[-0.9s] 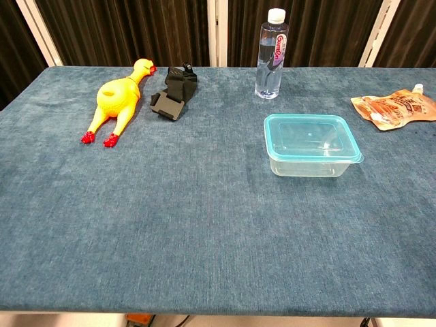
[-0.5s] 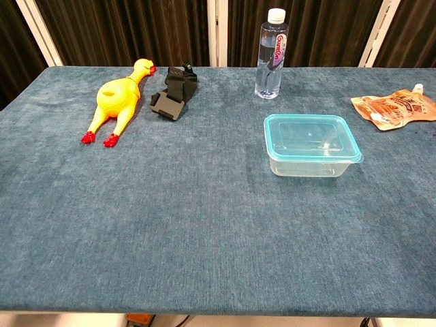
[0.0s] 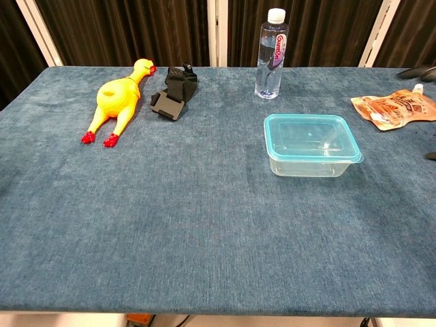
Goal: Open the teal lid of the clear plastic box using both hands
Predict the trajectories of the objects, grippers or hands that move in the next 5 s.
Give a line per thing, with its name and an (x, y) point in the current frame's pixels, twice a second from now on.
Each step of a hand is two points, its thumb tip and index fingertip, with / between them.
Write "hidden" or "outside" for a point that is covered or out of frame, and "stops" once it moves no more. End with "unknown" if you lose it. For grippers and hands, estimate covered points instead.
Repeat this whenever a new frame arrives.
clear plastic box: (310, 148) (304, 148) (275, 150) (249, 153) (247, 154) (247, 154) (247, 154) (248, 155) (254, 154) stops
teal plastic lid: (312, 138) (305, 138) (276, 140) (250, 144) (248, 144) (248, 144) (248, 144) (249, 145) (254, 144) stops
left robot hand: outside outside outside outside (118, 163)/(183, 86) (173, 163)/(229, 101) (211, 171)/(260, 115) (220, 172)/(260, 122) (228, 172)/(262, 122) stops
right robot hand: (425, 156)/(397, 75) (374, 150)/(333, 83) (322, 151)/(275, 92) (307, 151)/(265, 86) (382, 118)/(348, 26) (420, 112)/(394, 13) (434, 120)/(411, 19) (415, 133)/(389, 39) (342, 161)/(315, 75) (303, 173)/(279, 85) (286, 175)/(265, 83)

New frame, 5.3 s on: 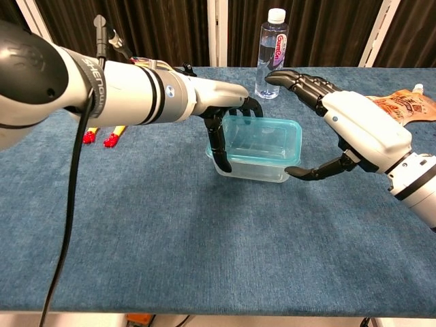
clear plastic box: (254, 151) (253, 148) (253, 146) (254, 146) (252, 145) (252, 146) (257, 149) (260, 149) (262, 159) stops
teal plastic lid: (255, 140) (253, 136) (254, 135) (255, 133) (253, 131) (253, 129) (257, 129) (259, 125) (271, 106) (331, 76) (353, 92)
left robot hand: (230, 171)/(261, 119) (229, 170)/(260, 118) (230, 170)/(260, 117) (231, 169)/(260, 116) (228, 167)/(257, 113) (227, 167)/(258, 113) (230, 169)/(264, 114) (222, 159)/(260, 97) (191, 135)/(226, 69) (136, 118)/(166, 48) (82, 117)/(108, 43)
right robot hand: (285, 170)/(265, 79) (285, 160)/(267, 68) (289, 155)/(268, 65) (291, 152)/(273, 64) (291, 149)/(274, 76) (291, 143)/(279, 102) (294, 130)/(291, 123) (295, 127)/(292, 121) (311, 93)/(307, 86) (365, 58)/(362, 51) (388, 78)/(388, 40)

